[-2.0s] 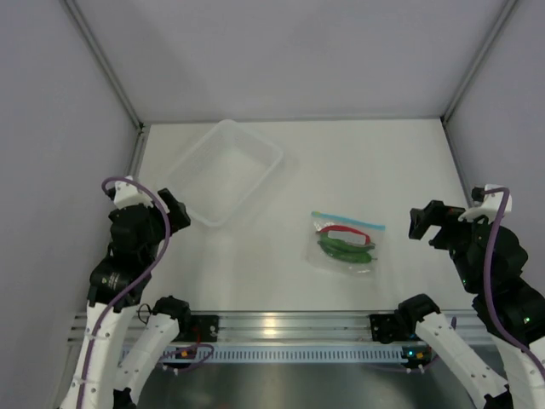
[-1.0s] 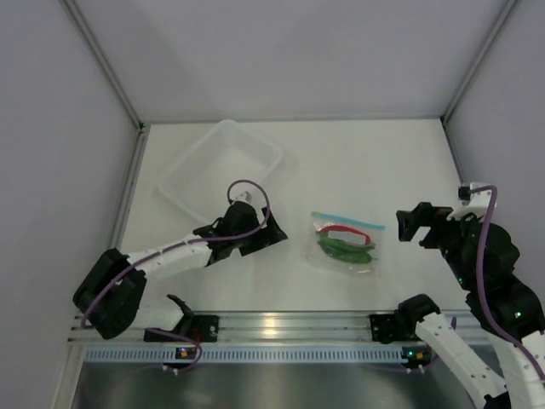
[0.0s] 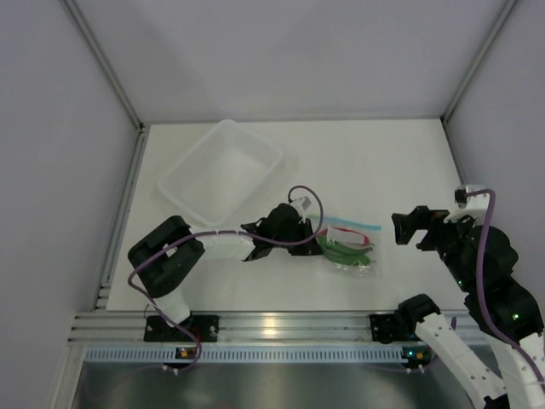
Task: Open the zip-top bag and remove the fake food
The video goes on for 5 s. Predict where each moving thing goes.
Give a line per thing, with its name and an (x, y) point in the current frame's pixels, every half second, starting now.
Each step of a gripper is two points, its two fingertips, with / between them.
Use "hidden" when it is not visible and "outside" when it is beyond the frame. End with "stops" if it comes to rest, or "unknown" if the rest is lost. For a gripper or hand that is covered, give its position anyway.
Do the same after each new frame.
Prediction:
clear zip-top bag with blue seal: (344, 245) (330, 248) (326, 258) (327, 251) (331, 228) (332, 197) (335, 191) (339, 195) (328, 198) (327, 194) (341, 181)
red chili pepper: (345, 233) (333, 244) (328, 251) (331, 245) (332, 222) (328, 198) (332, 191) (336, 196) (324, 207) (320, 208) (327, 198)
green chili pepper: (344, 256) (330, 257) (325, 267) (323, 258) (326, 233) (324, 204) (329, 196) (332, 200) (321, 209) (319, 208) (329, 196)
green chili pepper: (345, 248) (332, 252) (327, 261) (328, 254) (331, 230) (331, 201) (336, 195) (339, 198) (325, 204) (322, 201) (333, 188)
robot's left gripper: (321, 252)/(322, 252) (321, 240)/(321, 240) (315, 245)/(315, 245) (311, 225)/(311, 225) (326, 198)/(326, 198) (329, 163)/(329, 163) (332, 164)/(332, 164) (333, 168)/(333, 168) (320, 162)/(321, 161) (284, 151)/(302, 148) (261, 164)/(275, 167)
robot's right gripper: (394, 213)/(429, 212) (376, 222)/(407, 219) (350, 237)/(371, 225) (335, 250)/(344, 237) (346, 235)/(364, 226) (349, 240)/(368, 221) (347, 218)/(371, 201) (335, 210)/(350, 191) (330, 211)/(334, 203) (334, 203)/(334, 203) (351, 193)/(351, 193)

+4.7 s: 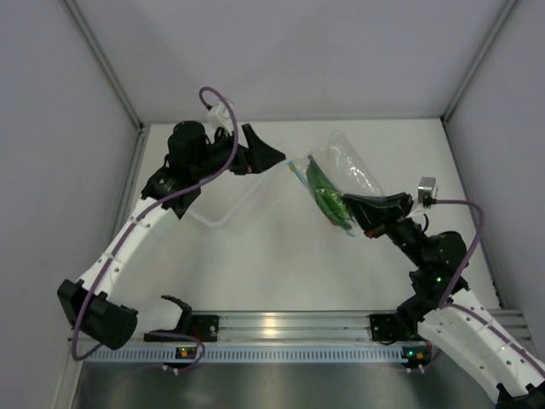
clear zip-top bag with blue seal: (336, 182) (346, 181) (350, 180) (351, 178) (348, 178) (345, 180) (341, 177) (326, 189) (308, 232) (322, 262) (322, 275)
red chili pepper: (325, 199) (328, 198) (328, 196) (328, 194) (326, 194) (324, 194) (319, 183) (310, 193) (303, 245) (317, 274) (319, 286)
green chili pepper: (326, 197) (331, 194) (334, 193) (335, 192) (332, 192) (330, 193) (334, 186) (330, 194) (311, 236) (327, 270) (328, 282)
green chili pepper: (329, 189) (336, 187) (341, 186) (343, 184) (341, 184) (340, 186) (336, 181) (323, 190) (311, 231) (330, 265) (332, 276)
robot's left gripper: (264, 156)/(284, 155) (272, 170)/(279, 178) (294, 175)/(293, 189) (308, 180)/(307, 189) (308, 180)/(306, 190) (305, 176)/(304, 179) (308, 170)/(308, 170) (301, 180)/(301, 180) (305, 228)/(305, 228) (318, 266)/(318, 266) (317, 267)/(317, 267)
robot's right gripper: (344, 194)/(344, 194) (356, 194)/(356, 194) (365, 194)/(365, 194) (366, 194)/(366, 194) (361, 193)/(361, 192) (360, 196)/(360, 196) (362, 208)/(368, 192) (381, 211)/(403, 201) (334, 235)/(344, 207) (328, 244)/(326, 220) (326, 251)/(324, 244)

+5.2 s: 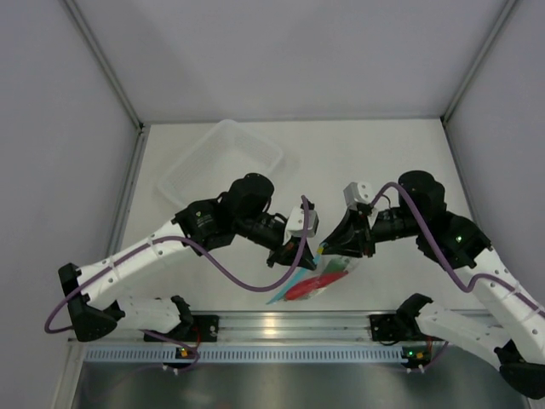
clear zip-top bag with blue seal: (317, 275) (324, 269) (323, 260) (324, 260) (324, 259) (326, 253) (336, 246) (347, 243) (349, 251) (343, 263) (340, 266)
red chili pepper: (314, 285) (318, 280) (316, 268) (317, 267) (317, 266) (318, 260) (327, 252) (337, 248) (336, 255) (332, 268) (331, 272)
green chili pepper: (323, 278) (330, 275) (330, 267) (331, 267) (332, 266) (333, 262) (339, 258) (348, 256) (347, 261) (343, 273) (342, 276)
green chili pepper: (326, 273) (332, 271) (333, 263) (334, 263) (334, 263) (336, 258) (344, 254) (353, 254) (353, 257) (348, 269) (347, 272)
robot's left gripper: (316, 267)/(316, 267) (314, 263)/(314, 263) (317, 228)/(317, 259) (324, 228)/(325, 240) (324, 234)/(325, 239) (325, 231)/(325, 233) (309, 231)/(309, 232) (296, 230)/(296, 231) (293, 223)/(296, 243) (305, 225)/(304, 248) (315, 232)/(314, 252)
robot's right gripper: (321, 251)/(320, 247) (321, 251)/(321, 251) (323, 243)/(323, 243) (323, 241)/(323, 241) (323, 239)/(323, 239) (327, 235)/(327, 234) (337, 223)/(337, 223) (363, 215)/(363, 214) (356, 227)/(356, 226) (347, 242)/(347, 242) (347, 246)/(347, 246)

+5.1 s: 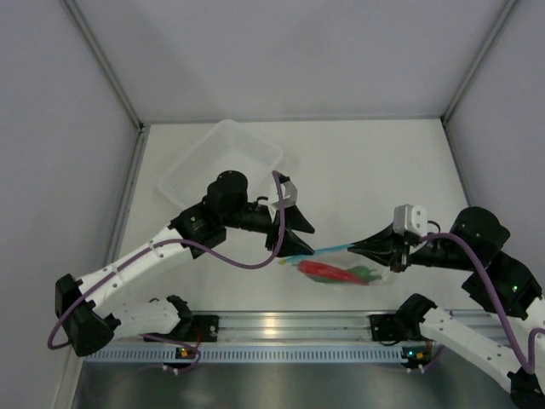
clear zip-top bag with blue seal: (340, 266) (340, 265) (340, 266) (338, 264) (335, 257) (317, 225) (298, 202) (298, 205) (305, 210) (312, 213) (332, 218)
red chili pepper: (330, 272) (330, 272) (330, 273) (329, 271) (327, 266) (312, 236) (299, 214) (300, 216) (306, 217) (322, 214) (346, 225)
green chili pepper: (341, 276) (341, 275) (341, 276) (340, 274) (338, 269) (312, 241) (291, 218) (292, 222) (297, 225) (310, 220) (347, 228)
green chili pepper: (347, 273) (347, 272) (346, 273) (345, 271) (343, 266) (315, 237) (293, 213) (293, 217) (300, 220) (314, 215) (350, 224)
robot's left gripper: (315, 232)/(314, 251) (313, 228)/(313, 248) (314, 234)/(313, 253) (316, 238)/(315, 253) (318, 243)/(318, 243) (310, 207)/(310, 207) (289, 189)/(289, 189) (291, 195)/(291, 195) (288, 201)/(288, 201) (279, 206)/(279, 206) (285, 209)/(300, 209)
robot's right gripper: (347, 246)/(347, 246) (347, 246)/(347, 246) (346, 246)/(347, 245) (345, 244)/(345, 243) (338, 241)/(339, 240) (340, 223)/(354, 202) (317, 209)/(335, 209) (309, 200)/(324, 202) (328, 205)/(328, 205) (342, 209)/(342, 209) (338, 204)/(338, 204)

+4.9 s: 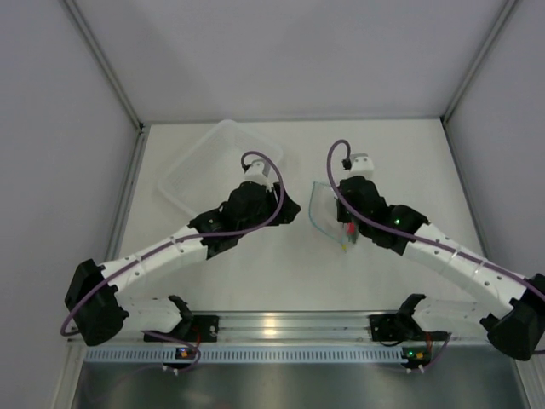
clear zip-top bag with blue seal: (333, 216) (323, 227) (317, 231) (326, 239) (316, 241) (290, 241) (298, 242) (313, 243) (315, 244) (317, 245) (310, 245)
red chili pepper: (350, 223) (320, 234) (314, 232) (323, 236) (313, 240) (288, 245) (291, 247) (301, 248) (302, 250) (303, 252) (296, 249)
green chili pepper: (349, 227) (329, 234) (320, 233) (333, 240) (323, 243) (296, 244) (300, 248) (311, 251) (312, 252) (313, 254) (304, 251)
green chili pepper: (353, 223) (332, 233) (325, 232) (337, 239) (326, 241) (296, 240) (300, 243) (313, 248) (314, 249) (316, 251) (307, 249)
robot's left gripper: (284, 209)/(299, 208) (302, 217)/(309, 215) (314, 228)/(318, 226) (305, 239)/(312, 237) (295, 236)/(302, 234) (291, 217)/(292, 217) (297, 227)/(297, 227) (311, 239)/(311, 239) (313, 236)/(316, 236) (305, 241)/(318, 241) (305, 242)/(315, 242)
robot's right gripper: (341, 202)/(341, 202) (328, 211)/(328, 211) (320, 215)/(320, 215) (328, 226)/(328, 226) (326, 229)/(327, 229) (296, 227)/(296, 227) (300, 224)/(300, 224) (327, 224)/(327, 224) (337, 231)/(337, 231) stops

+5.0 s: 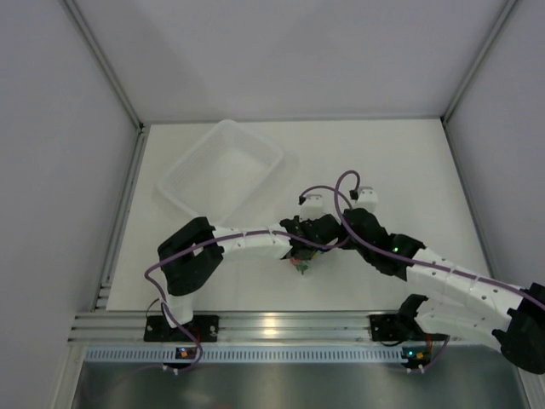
clear zip-top bag with blue seal: (310, 245) (309, 244) (311, 240) (308, 234) (302, 232) (304, 229) (309, 228) (316, 222) (324, 219) (325, 222) (324, 224)
red chili pepper: (296, 249) (296, 248) (302, 245) (299, 236) (295, 228) (295, 222) (298, 223) (309, 224) (319, 225) (324, 228) (323, 231)
green chili pepper: (304, 251) (303, 251) (307, 244) (305, 236) (299, 228) (297, 229) (300, 238) (292, 238) (246, 193) (219, 170) (224, 183)
green chili pepper: (307, 249) (306, 248) (311, 243) (309, 235) (303, 227) (302, 223) (304, 224) (314, 223) (323, 219) stops
robot's left gripper: (305, 242)/(315, 242) (306, 244)/(316, 245) (313, 244)/(322, 246) (307, 239)/(316, 241) (300, 225)/(309, 225) (298, 221)/(308, 220) (298, 234)/(306, 233) (303, 247)/(310, 248) (244, 190)/(253, 187) (215, 174)/(223, 170) (208, 185)/(231, 174)
robot's right gripper: (338, 230)/(338, 230) (335, 229)/(336, 229) (329, 215)/(329, 214) (323, 221)/(323, 221) (311, 226)/(311, 226) (317, 222)/(317, 222) (324, 219)/(324, 219) (333, 212)/(333, 212) (341, 206)/(341, 206) (337, 209)/(337, 209) (332, 213)/(332, 213)

